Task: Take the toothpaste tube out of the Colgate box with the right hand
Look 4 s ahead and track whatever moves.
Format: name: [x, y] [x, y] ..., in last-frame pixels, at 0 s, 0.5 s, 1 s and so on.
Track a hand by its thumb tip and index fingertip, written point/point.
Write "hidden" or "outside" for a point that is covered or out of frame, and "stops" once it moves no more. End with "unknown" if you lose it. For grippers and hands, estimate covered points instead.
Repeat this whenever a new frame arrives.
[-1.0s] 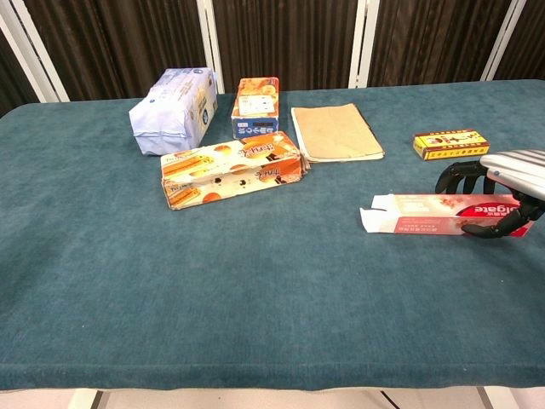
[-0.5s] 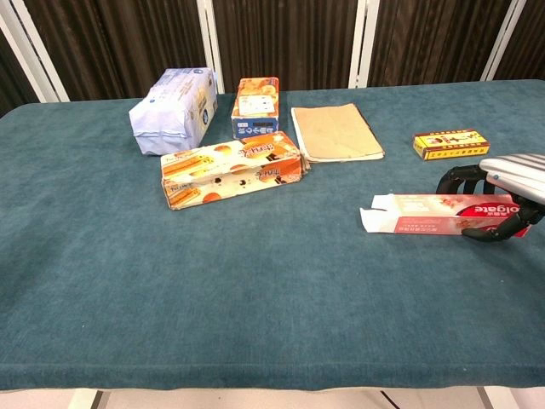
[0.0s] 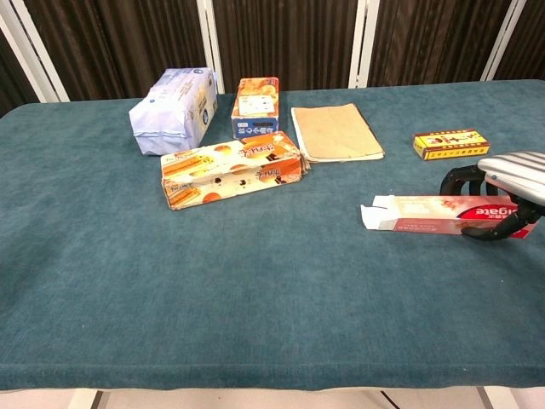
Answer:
pink Colgate box: [451, 216] [445, 193] [438, 174] [423, 164] [437, 121] [451, 112] [422, 202] [416, 230] [416, 230]
pink toothpaste tube: hidden hidden hidden [360, 206] [348, 204] [302, 299] stops
black and silver robot hand: [462, 231]/[442, 197] [462, 210]/[439, 176] [468, 181]/[434, 154] [455, 159]/[414, 139] [456, 134]/[421, 100] [473, 127]/[446, 90] [440, 217]/[417, 182] [459, 222]/[407, 142] outside

